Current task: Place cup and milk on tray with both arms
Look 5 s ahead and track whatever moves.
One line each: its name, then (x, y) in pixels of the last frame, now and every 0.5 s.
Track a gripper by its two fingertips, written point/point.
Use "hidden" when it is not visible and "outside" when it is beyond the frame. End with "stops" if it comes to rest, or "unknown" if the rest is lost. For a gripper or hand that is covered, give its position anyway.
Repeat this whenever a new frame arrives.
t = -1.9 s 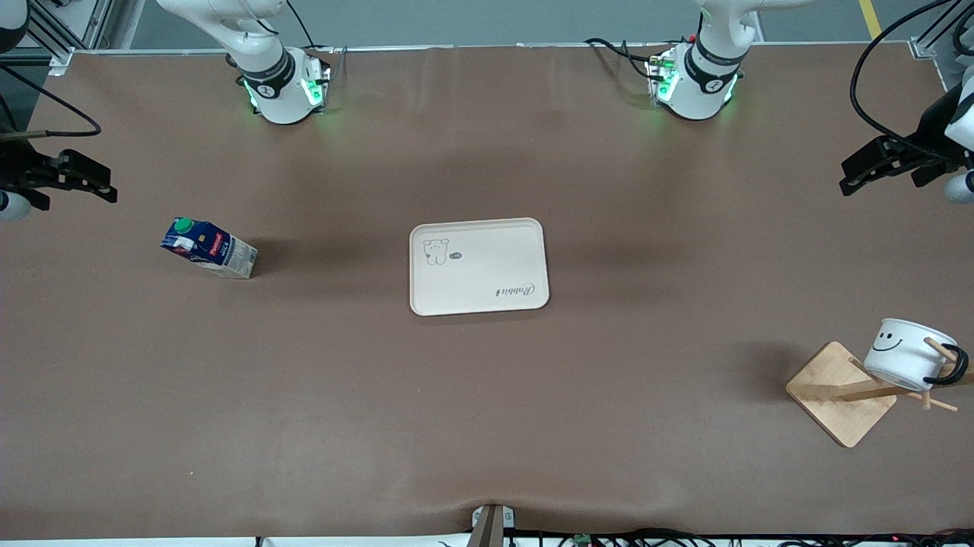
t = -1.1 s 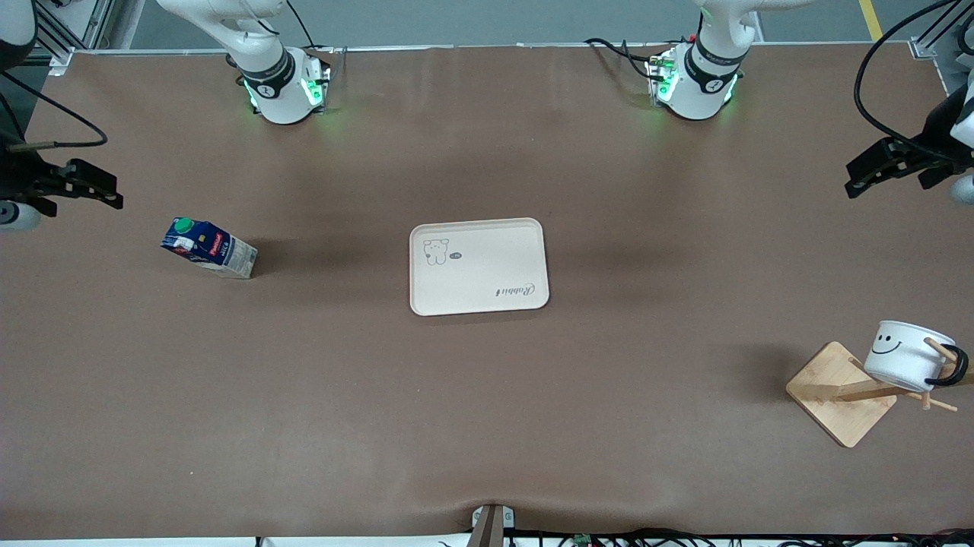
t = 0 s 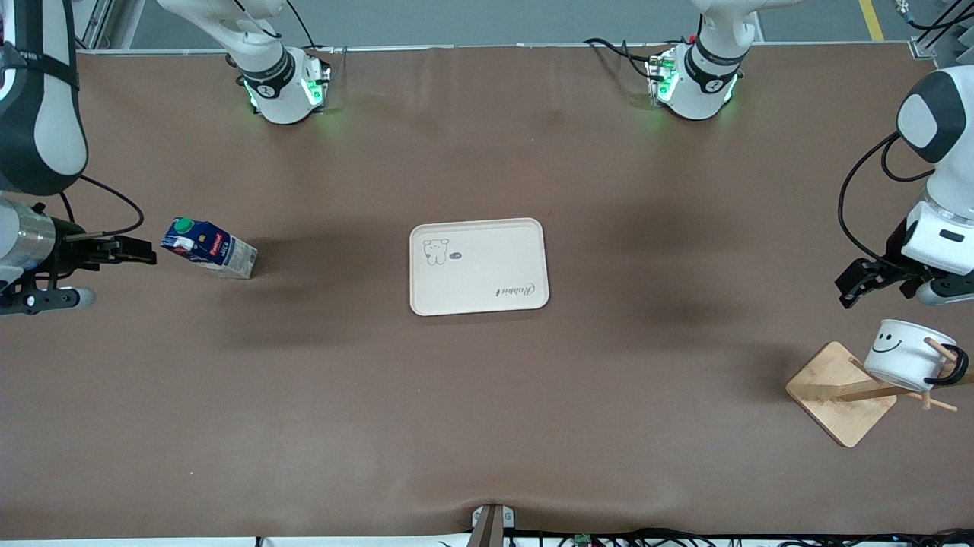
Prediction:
blue and white milk carton: (212, 248) (212, 248) (212, 248) (212, 248) (212, 248) (210, 247) (205, 247) (183, 263) (168, 274) (185, 270) (226, 261)
white smiley cup: (910, 354) (909, 355) (905, 360) (900, 365) (867, 355) (773, 329) (664, 303) (580, 283) (532, 265) (518, 253) (519, 246)
robot's left gripper: (847, 305)/(903, 295) (870, 329)/(925, 320) (864, 345)/(902, 339) (862, 349)/(867, 349) (837, 337)/(842, 337) (761, 303)/(766, 302) (631, 279)/(636, 279) (558, 266)/(562, 265) (511, 248)/(515, 247) (495, 234)/(498, 233) (493, 229)/(496, 227)
robot's right gripper: (97, 267)/(149, 261) (113, 268)/(159, 265) (140, 251)/(183, 249) (154, 245)/(195, 243) (172, 243)/(210, 241) (176, 242)/(202, 242) (167, 242)/(193, 241) (145, 256)/(171, 255) (117, 270)/(146, 268) (131, 261)/(161, 257) (184, 254)/(214, 250)

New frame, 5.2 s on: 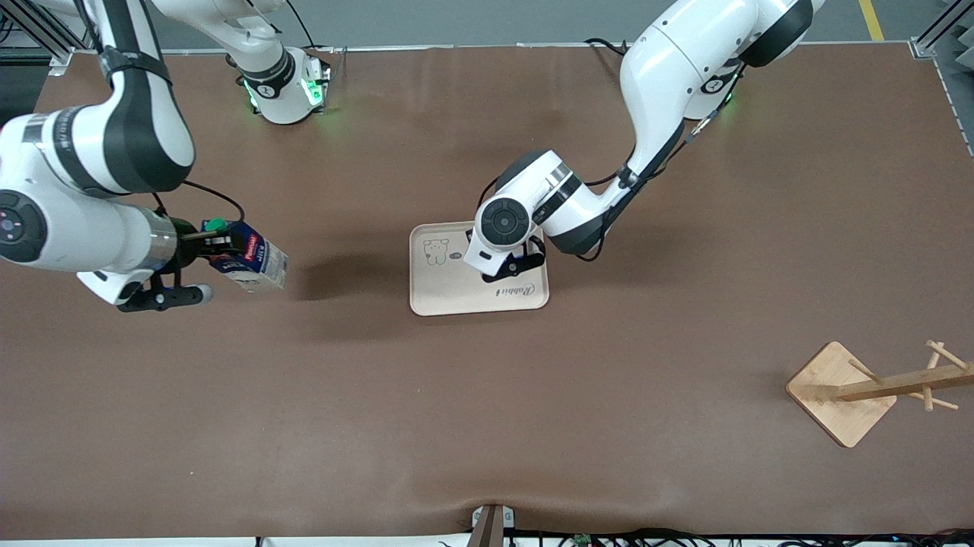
blue and white milk carton: (247, 257) (293, 249) (351, 237) (425, 240) (430, 245) (435, 250) stops
robot's left gripper: (492, 228)/(496, 227) (486, 236)/(509, 228) (493, 249)/(533, 233) (608, 281)/(655, 260) (709, 287)/(761, 264) (772, 270)/(829, 246) (818, 240)/(883, 219) (855, 220)/(928, 208) (853, 202)/(922, 190) stops
robot's right gripper: (207, 253)/(238, 249) (256, 246)/(287, 242) (320, 230)/(350, 229) (400, 229)/(429, 230) (431, 233)/(459, 235) (422, 239)/(454, 242) (385, 242)/(433, 248) (290, 240)/(343, 253) (204, 244)/(256, 253) (94, 228)/(148, 220) (71, 214)/(131, 204)

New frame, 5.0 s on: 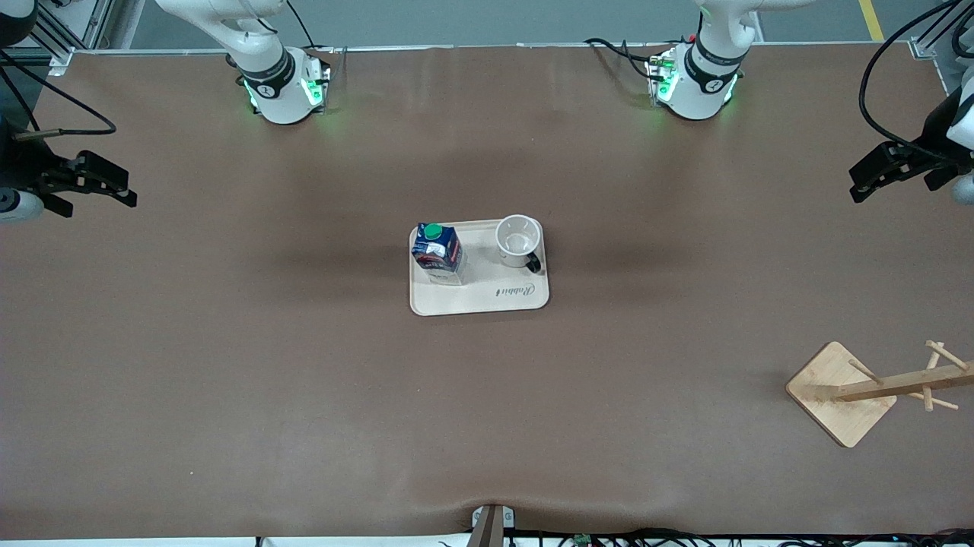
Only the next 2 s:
robot's right gripper: (71, 214)/(131, 205) (71, 205)/(130, 196) (49, 218)/(113, 208) (41, 227)/(107, 218) (40, 227)/(106, 218)

